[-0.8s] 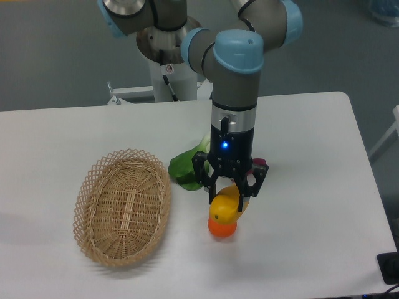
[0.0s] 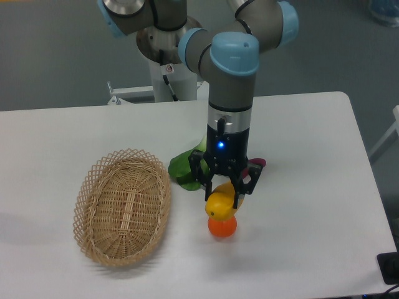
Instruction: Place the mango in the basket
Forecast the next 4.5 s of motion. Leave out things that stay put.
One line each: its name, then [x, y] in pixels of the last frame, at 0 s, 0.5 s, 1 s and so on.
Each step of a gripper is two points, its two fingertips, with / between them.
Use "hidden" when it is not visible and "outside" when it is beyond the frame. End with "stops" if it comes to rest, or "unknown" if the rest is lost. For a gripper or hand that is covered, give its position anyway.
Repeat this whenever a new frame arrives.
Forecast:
yellow mango: [225, 198] [181, 195] [137, 191] [122, 191] [120, 194] [117, 199] [115, 202] stops
gripper: [233, 205]/[212, 200] [197, 195]/[179, 189] [147, 197]/[129, 192] [126, 199]/[109, 193] [123, 202]/[106, 195] [124, 205]/[104, 196] [128, 207]/[98, 195] [139, 211]/[108, 199] [159, 207]/[129, 193] [167, 203]/[136, 190]

